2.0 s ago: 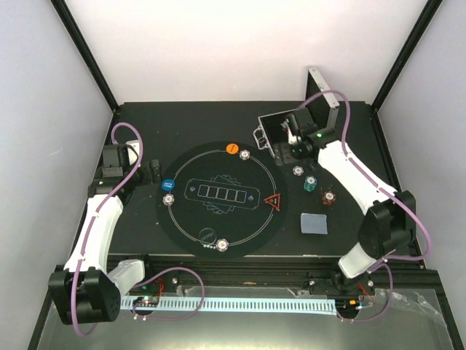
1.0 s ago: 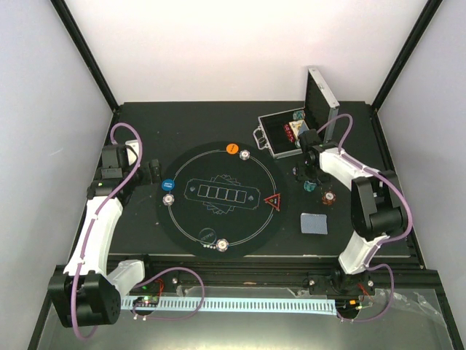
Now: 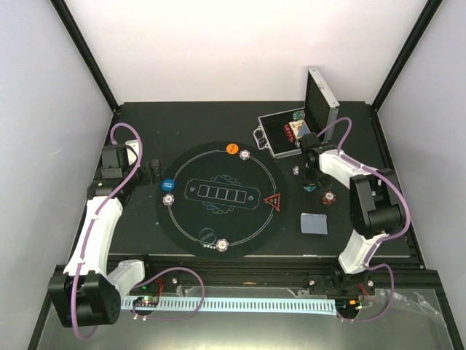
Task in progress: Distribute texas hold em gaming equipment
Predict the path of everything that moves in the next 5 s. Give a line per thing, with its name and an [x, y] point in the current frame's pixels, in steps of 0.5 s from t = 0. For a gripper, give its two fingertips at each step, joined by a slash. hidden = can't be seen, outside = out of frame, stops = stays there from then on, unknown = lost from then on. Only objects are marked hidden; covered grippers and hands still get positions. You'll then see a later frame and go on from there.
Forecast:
green poker chip stack: [310, 182] hidden hidden hidden hidden hidden [237, 243] stops
robot's right gripper: [307, 182]/[317, 182] [307, 181]/[317, 181] [300, 181]/[310, 180] [248, 228]/[256, 222] [235, 244]/[241, 236] [232, 250]/[241, 236] [238, 227]/[256, 209] [301, 184]/[326, 184] [305, 182]/[322, 182] [306, 184]/[316, 184] [307, 183]/[316, 183]

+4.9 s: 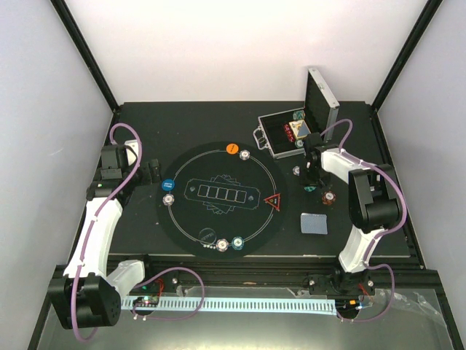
green poker chip stack: [310, 184] [294, 181] hidden hidden hidden hidden hidden [173, 216] stops
robot's left gripper: [133, 169]/[160, 166] [133, 169]/[160, 166] [125, 170]/[153, 166] [111, 174]/[139, 166] [108, 175]/[136, 166] [108, 175]/[136, 167] [108, 175]/[136, 167] [108, 175]/[136, 166] [111, 172]/[139, 164] [117, 171]/[145, 164] [118, 171]/[146, 164]
robot's right gripper: [306, 184]/[316, 184] [305, 181]/[314, 180] [227, 191]/[235, 186] [182, 213]/[189, 206] [177, 216]/[184, 209] [171, 218]/[178, 211] [168, 218]/[176, 210] [163, 221]/[177, 208] [184, 196]/[203, 179] [299, 180]/[323, 179] [300, 182]/[320, 181]

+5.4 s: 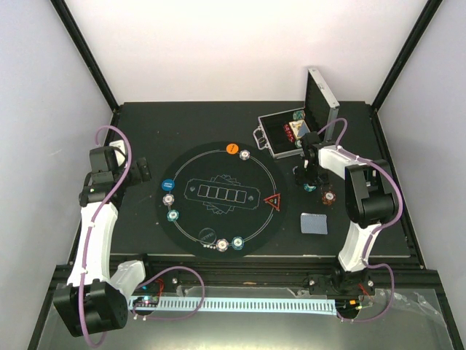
green poker chip stack: [309, 186] [309, 186] [309, 186] [308, 186] [299, 185] [270, 170] [260, 166] stops
robot's right gripper: [300, 185]/[317, 184] [302, 186]/[314, 185] [302, 186]/[315, 186] [304, 186]/[314, 187] [294, 187]/[303, 187] [265, 169]/[274, 167] [254, 164]/[263, 162] [251, 166]/[265, 161] [283, 169]/[307, 165] [324, 194]/[349, 198] [321, 195]/[339, 199]

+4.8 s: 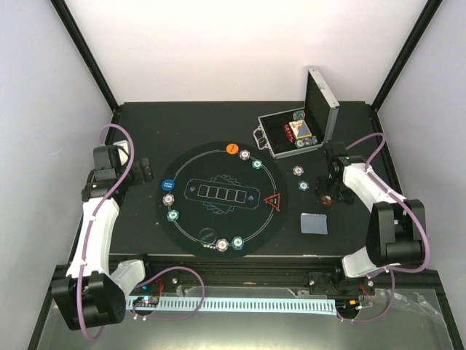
red poker chip stack: [329, 197] [329, 197] [329, 197] [326, 196] [306, 192] hidden hidden [253, 236] stops
robot's right gripper: [321, 194]/[343, 199] [322, 195]/[336, 198] [324, 196]/[335, 198] [325, 194]/[335, 196] [293, 198]/[303, 197] [255, 231]/[263, 227] [248, 238]/[258, 232] [254, 226]/[273, 217] [316, 193]/[338, 197] [323, 197]/[341, 201] [324, 196]/[335, 199]

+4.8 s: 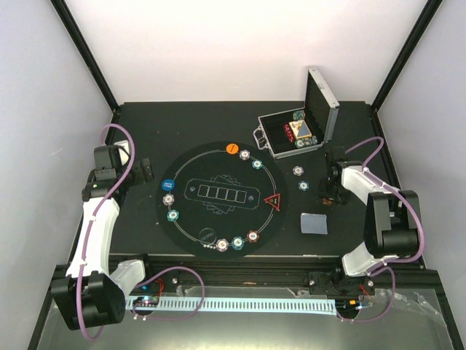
red poker chip stack: [328, 198] [328, 198] [317, 190] hidden hidden hidden hidden [180, 228] stops
robot's right gripper: [324, 196]/[337, 199] [324, 196]/[334, 199] [313, 190]/[323, 191] [218, 207]/[226, 202] [183, 224]/[191, 217] [178, 231]/[186, 224] [175, 232]/[185, 222] [176, 232]/[191, 215] [272, 180]/[295, 176] [321, 197]/[344, 204] [319, 200]/[338, 204]

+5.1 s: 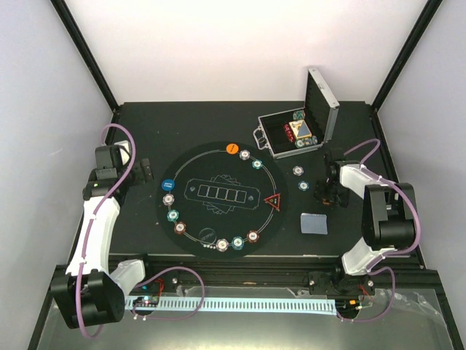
red poker chip stack: [328, 200] [328, 200] [325, 199] [305, 185] [279, 171] [270, 172] stops
robot's left gripper: [121, 172]/[149, 166] [121, 172]/[149, 166] [121, 172]/[149, 166] [121, 172]/[149, 166] [121, 172]/[148, 166] [121, 172]/[148, 166] [121, 172]/[148, 166] [118, 170]/[147, 164] [130, 136]/[159, 134] [140, 136]/[168, 136] [140, 137]/[168, 137]
robot's right gripper: [319, 199]/[337, 203] [320, 197]/[332, 200] [320, 197]/[329, 199] [298, 183]/[308, 184] [270, 170]/[279, 169] [264, 172]/[273, 170] [262, 172]/[275, 170] [261, 162]/[284, 157] [292, 189]/[320, 193] [297, 214]/[317, 232] [295, 214]/[311, 235]

